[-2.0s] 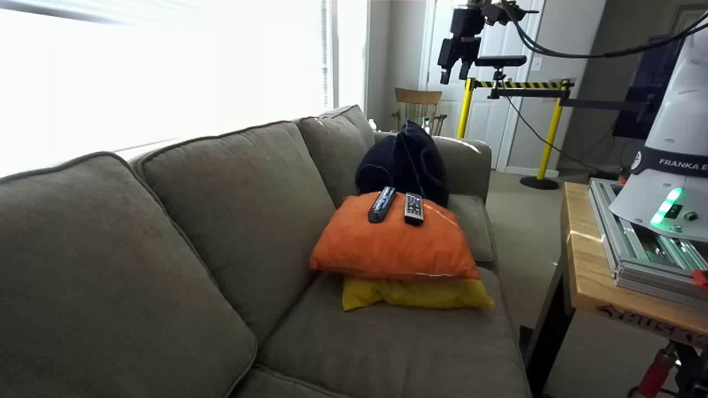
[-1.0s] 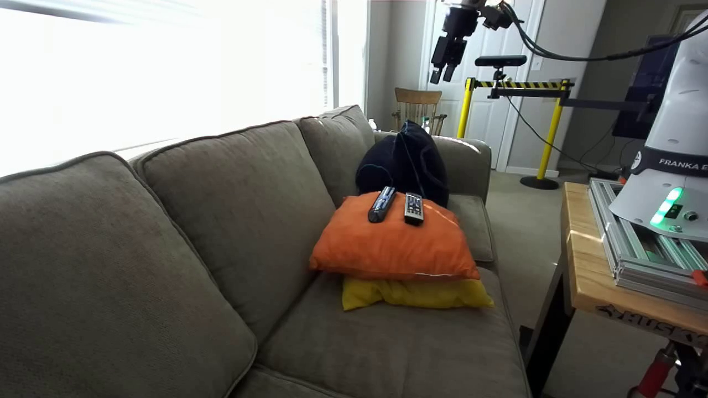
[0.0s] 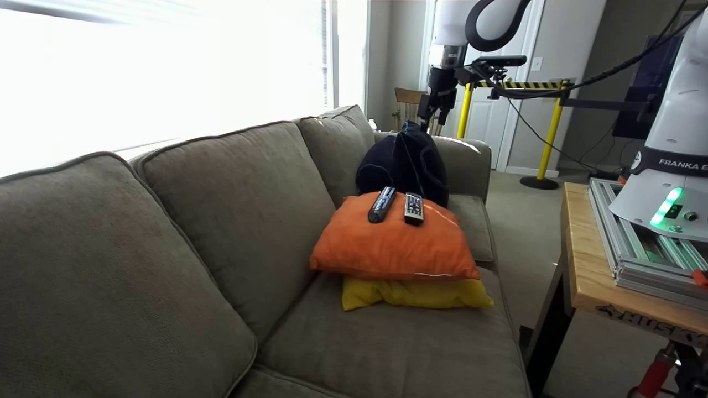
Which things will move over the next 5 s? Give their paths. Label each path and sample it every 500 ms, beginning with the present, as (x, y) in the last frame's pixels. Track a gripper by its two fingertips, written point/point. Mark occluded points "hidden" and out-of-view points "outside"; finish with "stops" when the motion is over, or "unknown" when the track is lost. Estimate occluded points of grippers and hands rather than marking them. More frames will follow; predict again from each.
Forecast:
gripper: (440, 124)/(424, 131) (445, 128)/(423, 134) (459, 160)/(431, 167) (442, 180)/(413, 183) (432, 186)/(404, 185) (434, 187)/(406, 187) (434, 194)/(405, 192) (431, 198)/(404, 196) (427, 206)/(400, 204) (419, 210)/(398, 209) (420, 206)/(403, 206)

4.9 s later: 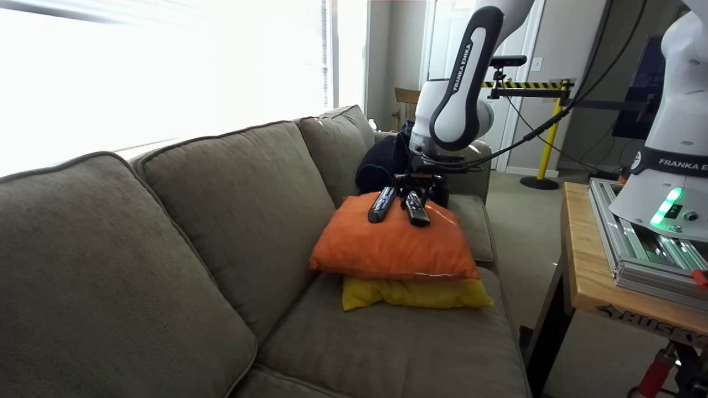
silver remote control: (416, 208) (413, 213) (413, 214) (413, 214) (413, 214) (414, 217) (413, 216) (410, 203) (408, 179) (422, 168) (425, 170)
gripper: (420, 208)/(403, 208) (422, 196)/(405, 197) (422, 183)/(402, 185) (426, 190)/(400, 191) (428, 206)/(401, 206) (424, 216)/(402, 216) (417, 218)/(401, 218) (414, 205)/(397, 204) (411, 181)/(397, 182) (424, 168)/(416, 173) (429, 167)/(424, 174)

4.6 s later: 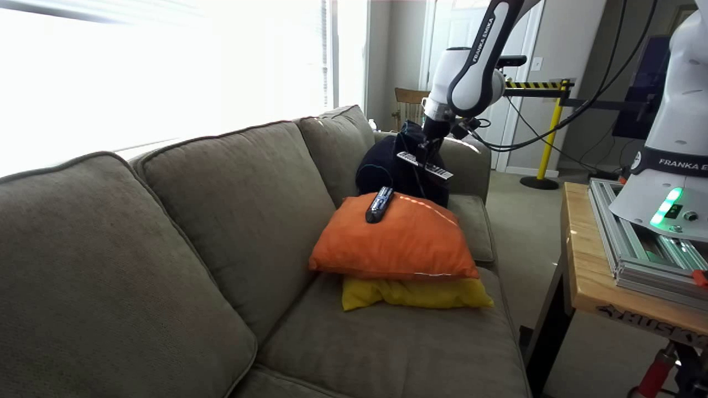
silver remote control: (425, 166) (425, 170) (425, 175) (426, 179) (424, 185) (421, 195) hidden hidden hidden hidden hidden
gripper: (427, 166)/(420, 172) (429, 168)/(424, 175) (425, 171)/(422, 179) (425, 177)/(425, 186) (424, 185)/(424, 193) (420, 195)/(420, 203) (419, 202)/(419, 211) (418, 207)/(418, 216) (417, 207)/(416, 217) (416, 202)/(414, 216) (407, 183)/(405, 197)

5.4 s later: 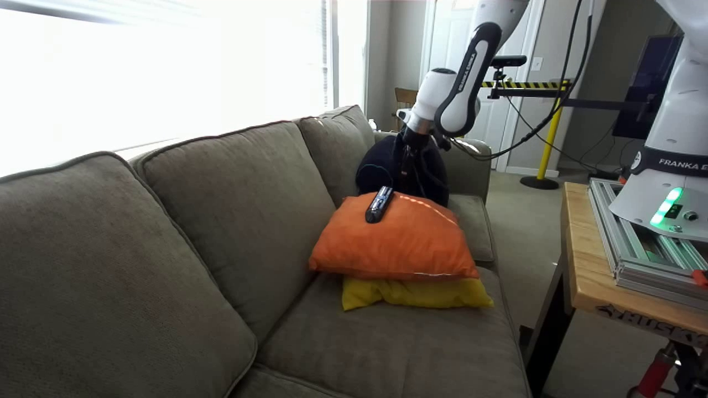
gripper: (401, 165)/(401, 178) (410, 157)/(407, 165) (412, 157)/(407, 164) (408, 163)/(395, 170) (402, 181)/(381, 186) (397, 189)/(371, 189) (398, 189)/(371, 190) (399, 192)/(372, 192) (398, 198)/(371, 197) (391, 203)/(375, 202) (391, 194)/(376, 195)

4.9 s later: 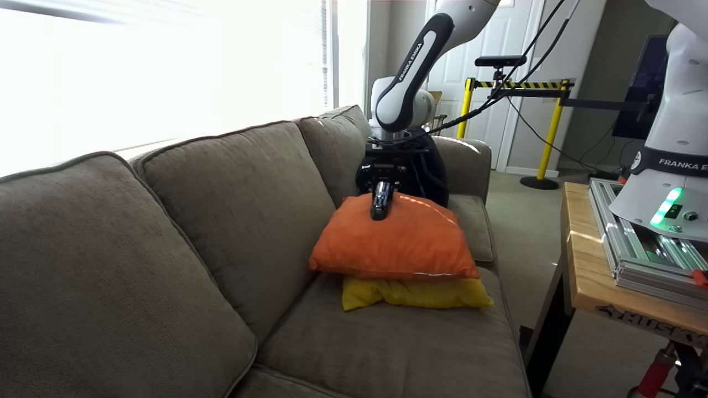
black remote control: (382, 200) (399, 185) (412, 175) (415, 175) (416, 178) (415, 187) hidden hidden hidden hidden hidden
gripper: (391, 198)/(375, 198) (401, 181)/(387, 183) (411, 174)/(402, 179) (412, 174)/(405, 179) (413, 176)/(409, 183) (408, 187)/(407, 194) (408, 201)/(408, 208) (407, 207)/(407, 214) (407, 213)/(405, 221) (405, 211)/(401, 222) (398, 199)/(391, 212)

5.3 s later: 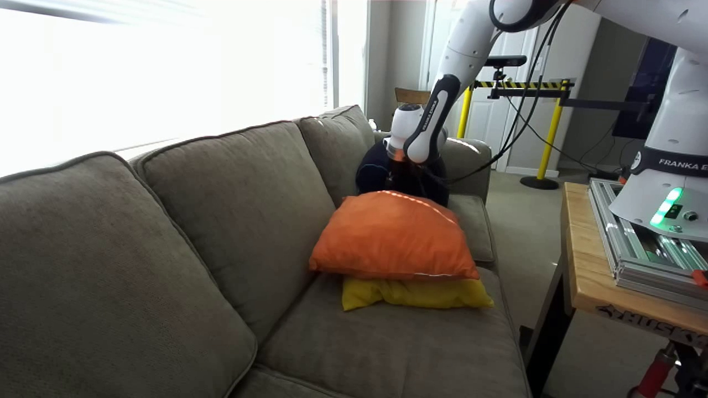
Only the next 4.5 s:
gripper: (396, 186)/(388, 198) (408, 175)/(400, 184) (418, 182)/(413, 185) (415, 195)/(408, 194) (411, 204)/(405, 201) (408, 207)/(405, 205) (404, 206)/(403, 206) (401, 195)/(401, 195) (390, 179)/(390, 178) (384, 177)/(385, 177)

